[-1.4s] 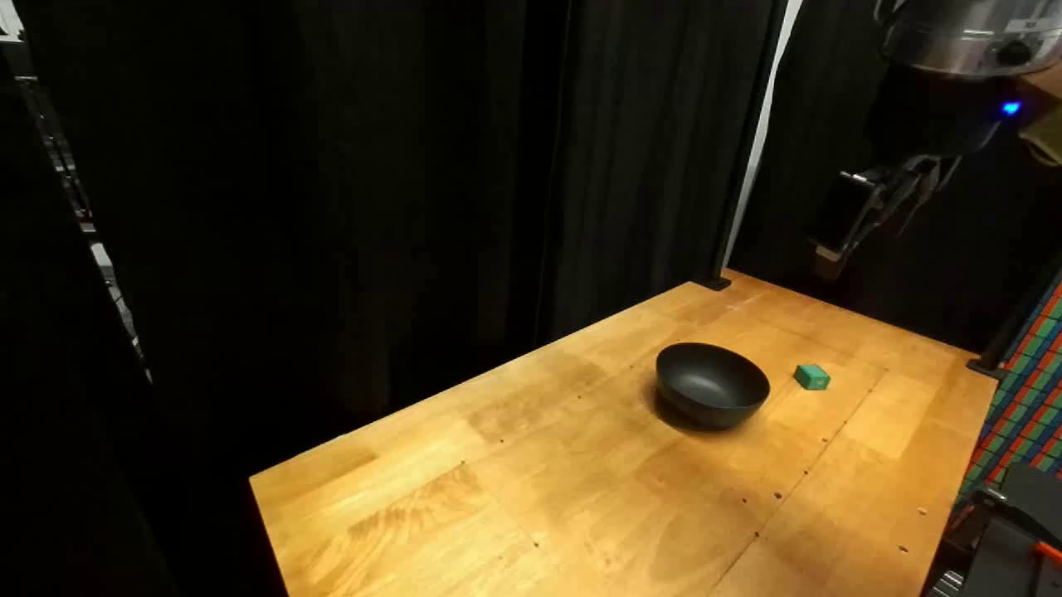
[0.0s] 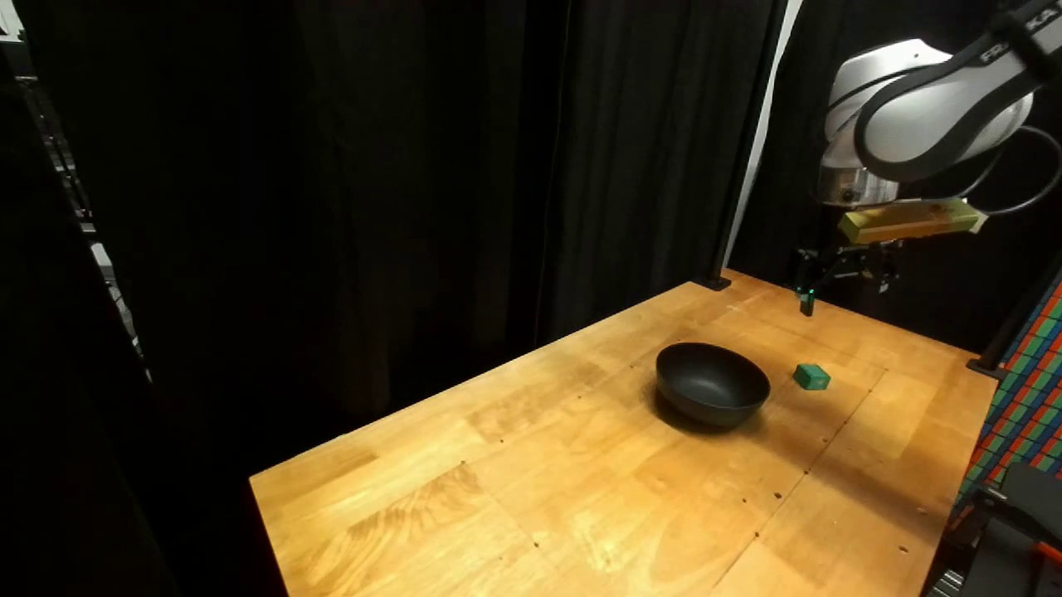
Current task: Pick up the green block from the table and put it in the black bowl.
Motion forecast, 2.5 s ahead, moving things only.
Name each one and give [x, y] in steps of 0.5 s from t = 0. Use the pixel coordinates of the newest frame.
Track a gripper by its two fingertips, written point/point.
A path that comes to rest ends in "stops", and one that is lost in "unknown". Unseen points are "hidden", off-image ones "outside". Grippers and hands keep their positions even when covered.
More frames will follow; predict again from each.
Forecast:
green block: [811, 376] [811, 376] [811, 376] [795, 375] [768, 372] [741, 369]
gripper: [868, 307]/[810, 316] [845, 354]/[790, 359] [841, 373]/[787, 376] [826, 379]/[798, 380] [823, 333]/[796, 332] [779, 317]/[748, 309]

